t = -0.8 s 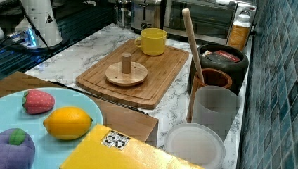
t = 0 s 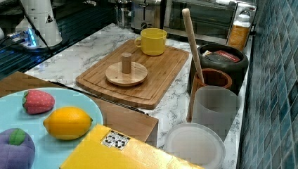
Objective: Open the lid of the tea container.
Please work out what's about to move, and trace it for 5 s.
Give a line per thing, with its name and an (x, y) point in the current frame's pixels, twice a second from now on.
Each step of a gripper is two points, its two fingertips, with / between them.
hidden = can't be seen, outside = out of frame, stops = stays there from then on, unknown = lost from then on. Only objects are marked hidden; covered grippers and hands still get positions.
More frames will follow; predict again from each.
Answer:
black robot gripper: outside outside (122, 13)/(154, 14) (121, 23)/(152, 23) (119, 39)/(149, 40) (115, 51)/(143, 52) (114, 58)/(141, 60) (113, 64)/(139, 66) (112, 67)/(138, 69) (115, 68)/(136, 70) (118, 68)/(134, 70)

